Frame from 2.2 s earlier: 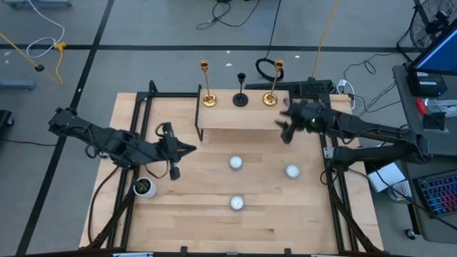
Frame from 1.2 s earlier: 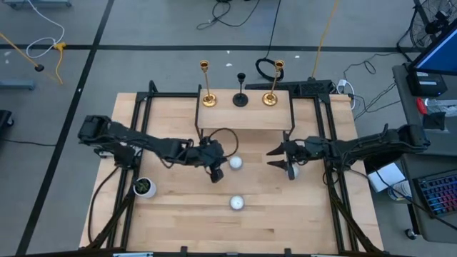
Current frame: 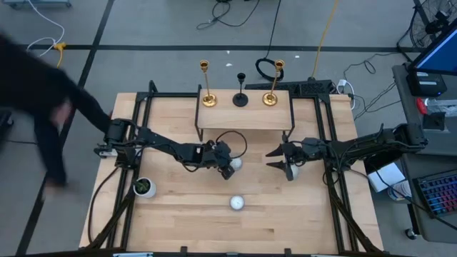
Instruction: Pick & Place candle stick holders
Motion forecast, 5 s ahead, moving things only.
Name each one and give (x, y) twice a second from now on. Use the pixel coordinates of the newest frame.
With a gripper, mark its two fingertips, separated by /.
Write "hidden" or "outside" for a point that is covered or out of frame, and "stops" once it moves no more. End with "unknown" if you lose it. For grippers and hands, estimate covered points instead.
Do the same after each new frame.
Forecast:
white candle in glass holder: (236, 163) (232, 163) (232, 165) (225, 149) (213, 119) (209, 112) (210, 113) (212, 114) stops
robot's left gripper: (229, 156)/(232, 160) (227, 156)/(227, 156) (229, 159)/(229, 159) (223, 141)/(223, 141) (208, 111)/(208, 111) (204, 106)/(204, 106) (204, 107)/(204, 108) (208, 108)/(209, 108) (208, 107)/(210, 109) (208, 105)/(213, 110) (208, 117)/(211, 124)

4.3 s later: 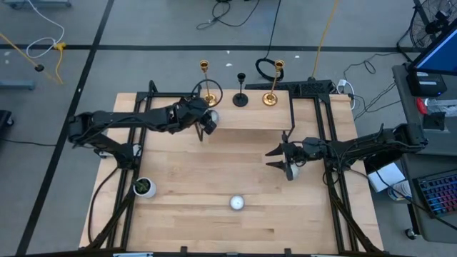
white candle in glass holder: (237, 203) (237, 203) (237, 203) (237, 203) (237, 203) (238, 203) (242, 202) (241, 166) (238, 125) (240, 117) (241, 117)
robot's left gripper: (207, 106)/(211, 111) (210, 109)/(214, 114) (197, 128)/(199, 136) (190, 145)/(191, 152) (194, 149)/(196, 156) stops
robot's right gripper: (265, 162)/(265, 155) (265, 164)/(265, 156) (254, 177)/(252, 169) (241, 189)/(240, 181) (234, 197)/(234, 189) (238, 200)/(238, 194) (238, 195)/(238, 194) (239, 166)/(239, 166) (241, 115)/(241, 115) (242, 107)/(242, 107) (244, 108)/(245, 107)

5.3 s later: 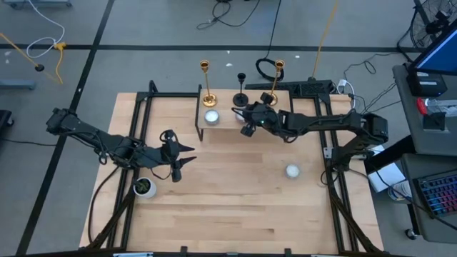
white candle in glass holder: (292, 172) (292, 172) (292, 172) hidden hidden hidden (266, 164) (265, 127) (272, 116) stops
robot's right gripper: (243, 109)/(246, 105) (250, 130)/(253, 123) (274, 170)/(276, 162) (295, 164)/(299, 159) (299, 167)/(303, 163) (291, 169)/(291, 169) (263, 163)/(263, 163) (269, 114)/(269, 114) (277, 110)/(277, 110) (273, 110)/(276, 107) (271, 110)/(275, 105)

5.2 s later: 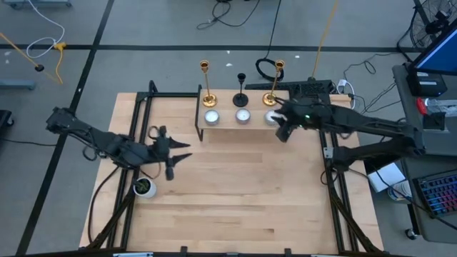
robot's left gripper: (192, 146)/(193, 154) (167, 130)/(168, 138) (169, 138)/(169, 146) (178, 140)/(179, 147) (172, 133)/(174, 140) (174, 139)/(175, 146) (177, 141)/(177, 148) stops
robot's right gripper: (272, 115)/(275, 110) (279, 145)/(278, 141) (287, 154)/(287, 151) (288, 156)/(288, 154) (296, 163)/(295, 160) (293, 164)/(292, 161) (289, 160)/(289, 157) stops

